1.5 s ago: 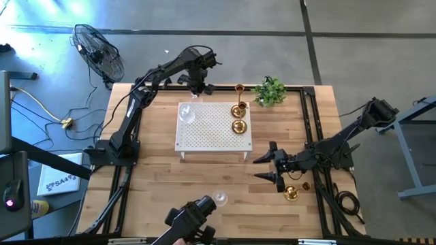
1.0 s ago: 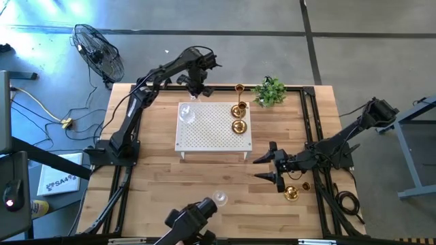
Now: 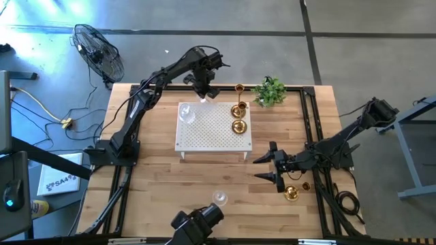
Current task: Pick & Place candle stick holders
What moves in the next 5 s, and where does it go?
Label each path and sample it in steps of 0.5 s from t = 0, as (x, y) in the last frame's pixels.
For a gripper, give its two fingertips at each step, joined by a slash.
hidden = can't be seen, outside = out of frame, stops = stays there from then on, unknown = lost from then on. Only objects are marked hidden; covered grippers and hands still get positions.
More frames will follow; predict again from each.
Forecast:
clear wine glass: (205, 104) (210, 96) (215, 88) (216, 84) (211, 88) (206, 91) (205, 106) (205, 123) (203, 133) (201, 138) (201, 138)
robot's left gripper: (202, 98)/(203, 98) (202, 94)/(203, 95) (208, 84)/(209, 84) (208, 75)/(209, 75) (204, 73)/(204, 73) (196, 87)/(196, 88) (195, 104)/(195, 105) (196, 123)/(196, 124) (195, 132)/(196, 133) (193, 136)/(193, 137) (192, 134)/(193, 135)

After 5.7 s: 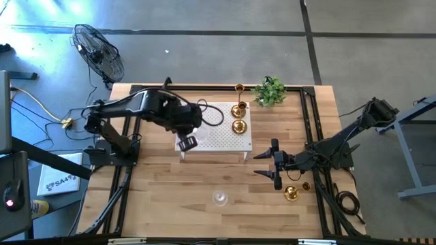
clear wine glass: (199, 133) (194, 132) (190, 132) (189, 133) (190, 134) (191, 134) (191, 135) (190, 135) (189, 134) (188, 133) (185, 133)
robot's left gripper: (191, 129)/(191, 130) (190, 125)/(191, 125) (179, 128)/(180, 129) (180, 128)/(180, 129) (182, 129)/(182, 130) (183, 130)/(183, 131) (183, 130)/(183, 131) (182, 132)/(182, 133) (180, 129)/(181, 129) (181, 129)/(181, 130) (177, 128)/(177, 129)

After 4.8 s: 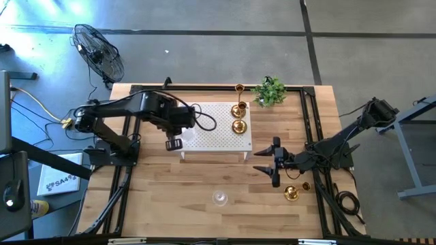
robot's left gripper: (180, 128)/(180, 129) (176, 128)/(176, 129) (178, 128)/(178, 129) (179, 127)/(179, 128) (180, 128)/(180, 130) (181, 129)/(181, 132) (183, 130)/(183, 133) (186, 130)/(186, 134) (189, 127)/(189, 134) (186, 126)/(186, 134) (193, 121)/(192, 129)

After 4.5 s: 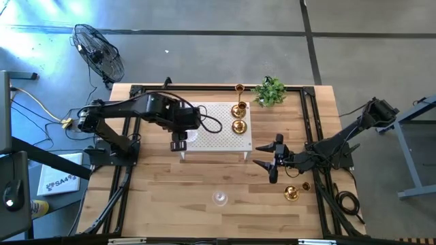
robot's left gripper: (186, 126)/(186, 134) (193, 121)/(192, 129) (205, 136)/(201, 144) (227, 146)/(225, 154) (230, 144)/(228, 152) (233, 145)/(231, 153) (218, 142)/(217, 151) (195, 153)/(196, 162) (185, 162)/(187, 172) (171, 187)/(173, 198) (173, 204)/(175, 215)
robot's right gripper: (253, 161)/(255, 149) (253, 161)/(255, 149) (254, 171)/(253, 158) (253, 168)/(253, 155) (254, 172)/(253, 159) (254, 173)/(253, 160) (258, 163)/(259, 150) (273, 151)/(273, 139) (280, 158)/(277, 146) (291, 175)/(282, 163) (289, 192)/(278, 181)

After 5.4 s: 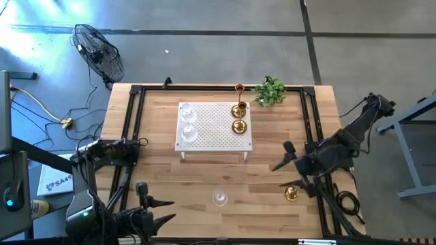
robot's left gripper: (175, 203)/(176, 213) (175, 203)/(176, 213) (177, 200)/(178, 210) (180, 196)/(183, 206) (186, 188)/(189, 198) stops
robot's right gripper: (279, 187)/(272, 173) (283, 188)/(283, 174) (297, 185)/(301, 173) (304, 189)/(309, 178) (301, 190)/(306, 179) (302, 192)/(307, 181) stops

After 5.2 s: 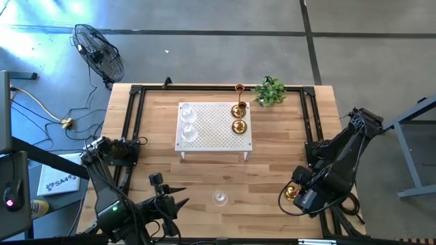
gold candlestick holder: (296, 191) (296, 191) (296, 191) (296, 191) (296, 191) (297, 191) (287, 194) (269, 197) (248, 192) (244, 154) (251, 137)
robot's right gripper: (304, 193)/(311, 182) (302, 194)/(307, 183) (299, 193)/(304, 182) (299, 193)/(304, 182) (302, 192)/(304, 187) (303, 191)/(305, 186) (297, 196)/(297, 190) (279, 199)/(278, 193) (267, 195)/(265, 189) (265, 164)/(267, 157) (272, 139)/(274, 131)

